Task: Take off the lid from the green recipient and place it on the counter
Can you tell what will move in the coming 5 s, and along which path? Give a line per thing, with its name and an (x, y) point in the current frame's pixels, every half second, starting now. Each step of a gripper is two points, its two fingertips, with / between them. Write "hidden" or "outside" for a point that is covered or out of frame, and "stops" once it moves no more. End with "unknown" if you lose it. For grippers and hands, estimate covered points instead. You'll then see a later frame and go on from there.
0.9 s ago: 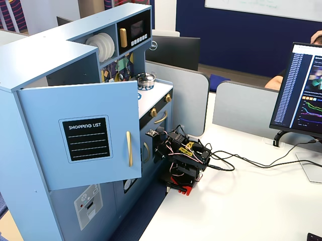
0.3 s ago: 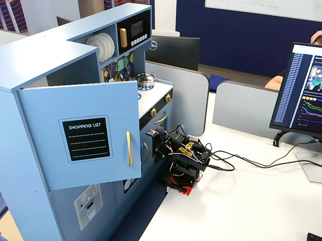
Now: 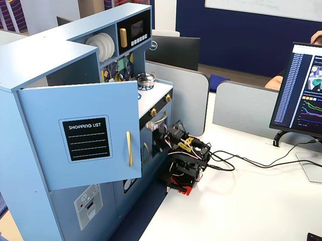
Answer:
green lid: hidden hidden hidden hidden hidden hidden (134, 83) (138, 95) (139, 97) stops
black gripper: (152, 152)/(154, 153) (140, 107)/(138, 115) (130, 97)/(128, 106) (127, 96)/(126, 103) (125, 94)/(124, 100) (128, 90)/(127, 95) (135, 84)/(134, 89) (140, 96)/(138, 100) (140, 97)/(137, 102) (150, 112)/(150, 117) (152, 138)/(153, 140)

